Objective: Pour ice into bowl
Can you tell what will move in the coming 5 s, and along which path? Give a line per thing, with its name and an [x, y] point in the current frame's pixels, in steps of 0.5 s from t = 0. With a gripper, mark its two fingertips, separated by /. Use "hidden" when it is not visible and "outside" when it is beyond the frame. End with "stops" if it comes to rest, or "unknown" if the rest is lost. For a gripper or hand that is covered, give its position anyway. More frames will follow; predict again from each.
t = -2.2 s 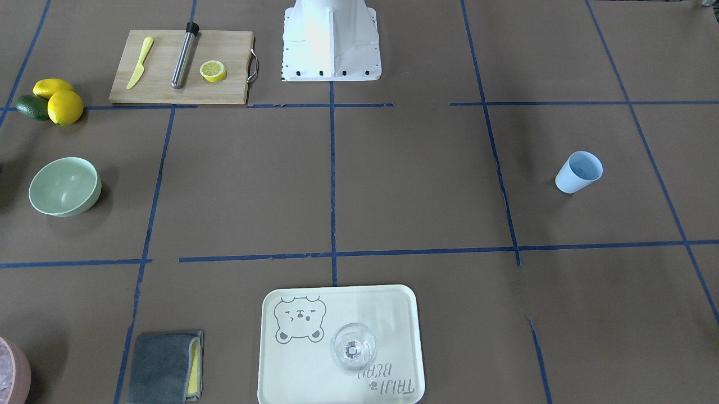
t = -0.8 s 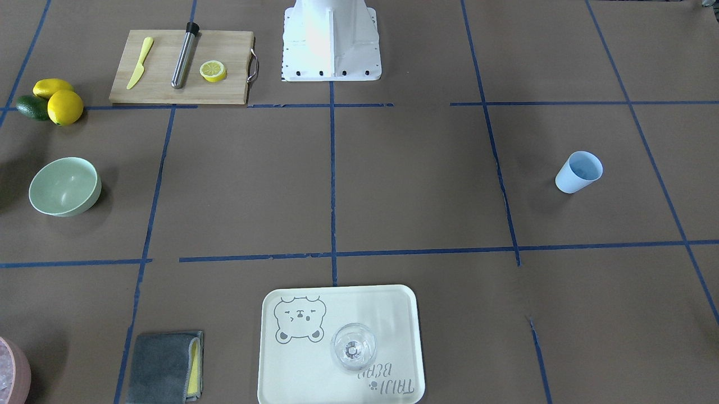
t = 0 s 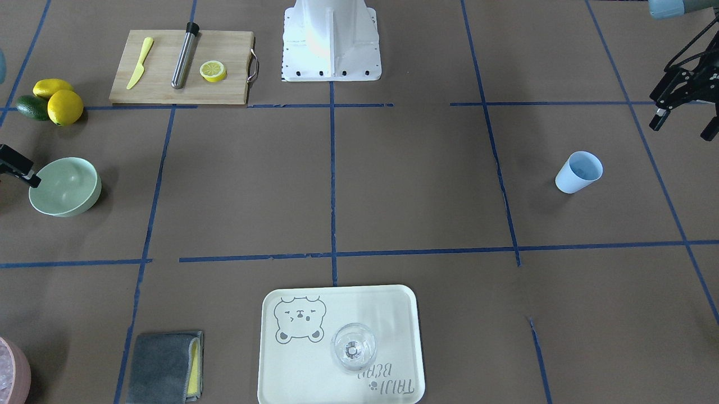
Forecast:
green bowl: [65, 186] [71, 183] [77, 179] [127, 178] [194, 176] [306, 159] [365, 163] [389, 165] [392, 165] [399, 167] [404, 169]
light blue cup: [579, 173] [579, 173] [579, 173] [579, 173] [579, 173] [579, 173] [579, 173] [579, 174] [581, 175] [575, 170] [561, 166]
robot's left gripper: [694, 141]/[647, 132] [685, 143]/[638, 135] [685, 144]/[637, 135] [681, 140]/[635, 131] [645, 138]/[605, 131] [617, 144]/[581, 141] [607, 151]/[571, 151] [601, 169]/[564, 172] [600, 177]/[563, 181] [594, 182]/[564, 184] [579, 172]/[551, 171]
robot's right gripper: [45, 183]/[8, 185] [56, 189]/[26, 190] [59, 187]/[55, 187] [87, 182]/[85, 182] [180, 183]/[178, 183] [283, 163]/[281, 163] [348, 163]/[345, 162] [364, 166]/[362, 166] [366, 166]/[363, 166] [374, 168]/[372, 168] [379, 170]/[377, 169]

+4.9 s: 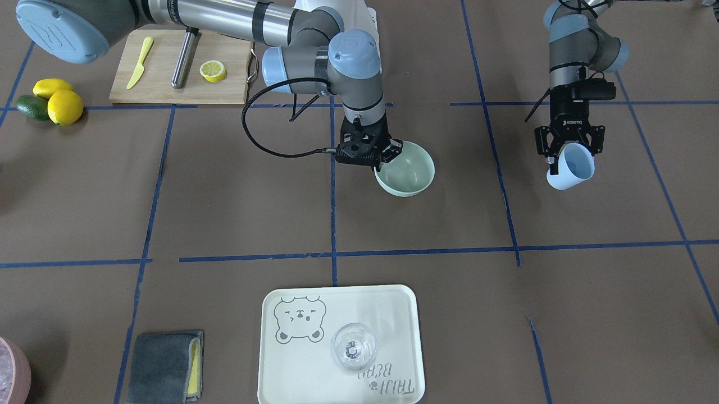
light blue cup: [571, 166] [537, 164] [503, 162] [480, 159] [467, 155] [458, 151] [461, 149] [463, 147] [465, 146] stops
robot's left gripper: [584, 175]/[556, 176] [567, 169]/[538, 167] [525, 172]/[495, 168] [480, 173]/[449, 170] [474, 160]/[445, 166] [470, 153]/[449, 163] [467, 151]/[457, 163] [465, 148]/[462, 161] [465, 144]/[468, 158] stops
robot's right gripper: [378, 170]/[376, 170] [389, 169]/[370, 167] [352, 167]/[315, 164] [297, 157]/[260, 157] [283, 154]/[245, 154] stops

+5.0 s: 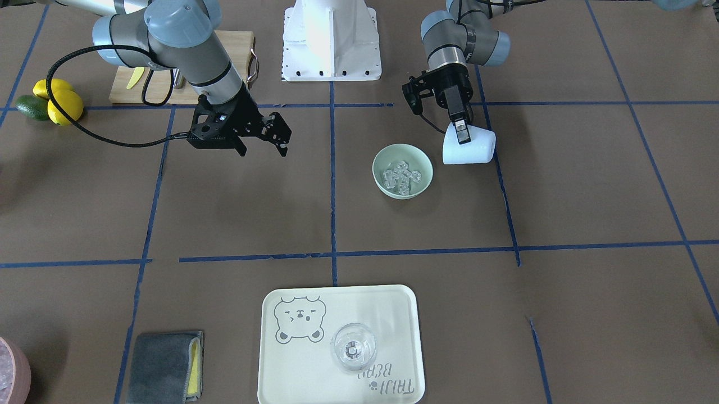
light blue cup: [469, 145] [464, 135] [456, 128] [447, 128] [458, 128] [508, 136] [561, 145] [586, 149] [602, 152] [616, 157] [613, 162]
robot's left gripper: [465, 143]/[471, 156] [463, 132]/[468, 147] [449, 127]/[451, 139] [447, 131]/[441, 139] [476, 137]/[456, 141] [527, 147]/[498, 149] [577, 154]/[544, 153] [600, 159]/[568, 158] [625, 161]/[594, 162] [632, 165]/[602, 167] [627, 169]/[597, 172]
robot's right gripper: [284, 154]/[246, 155] [284, 155]/[246, 155] [285, 154]/[247, 154] [287, 153]/[249, 154] [291, 154]/[254, 155] [314, 158]/[276, 158] [335, 158]/[298, 158] [343, 154]/[305, 154] [355, 154]/[318, 154] [388, 163]/[350, 163] [393, 171]/[357, 169]

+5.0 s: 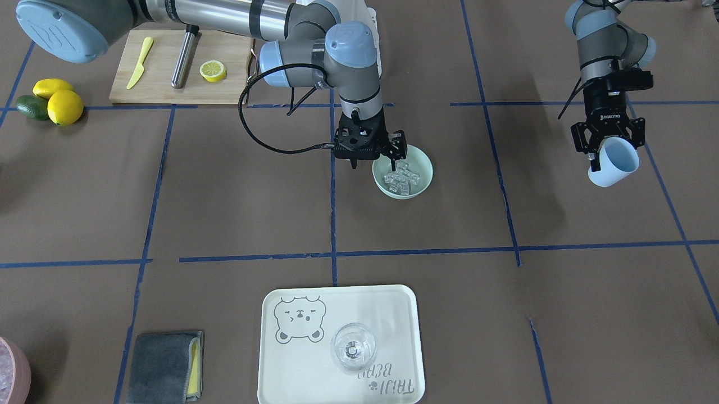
green bowl: [402, 172] [405, 172] [406, 172] [403, 172] [399, 173] [395, 174] [348, 175] [292, 173] [230, 175] [171, 179] [109, 180]
light blue cup: [613, 162] [610, 166] [607, 170] [599, 171] [590, 173] [582, 175] stops
clear ice cubes: [401, 178] [403, 179] [404, 180] [401, 182] [398, 185] [394, 187] [350, 188] [296, 186] [236, 186] [179, 189] [119, 189]
robot's left gripper: [627, 169]/[597, 172] [624, 174]/[595, 176] [618, 181]/[590, 184] [601, 181]/[574, 183] [601, 179]/[568, 181] [605, 176]/[566, 178] [612, 163]/[571, 164] [637, 163]/[590, 164] [684, 166]/[626, 169] outside/[666, 185] outside/[712, 186]
robot's right gripper: [393, 171]/[357, 169] [388, 177]/[370, 176] [382, 177]/[380, 177] [382, 175]/[380, 175] [380, 177]/[378, 177] [368, 178]/[367, 178] [332, 179]/[330, 179] [268, 178]/[266, 178] [191, 183]/[189, 183] [125, 182]/[124, 182] [59, 185]/[58, 186]

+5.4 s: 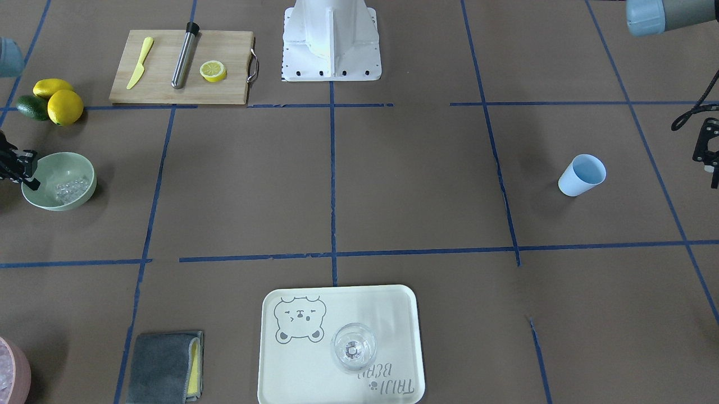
robot's left gripper: outside/[718, 185] outside/[718, 191] outside/[718, 183] outside outside outside stops
robot's right gripper: [37, 189]/[34, 189] [25, 184]/outside outside outside outside outside stops

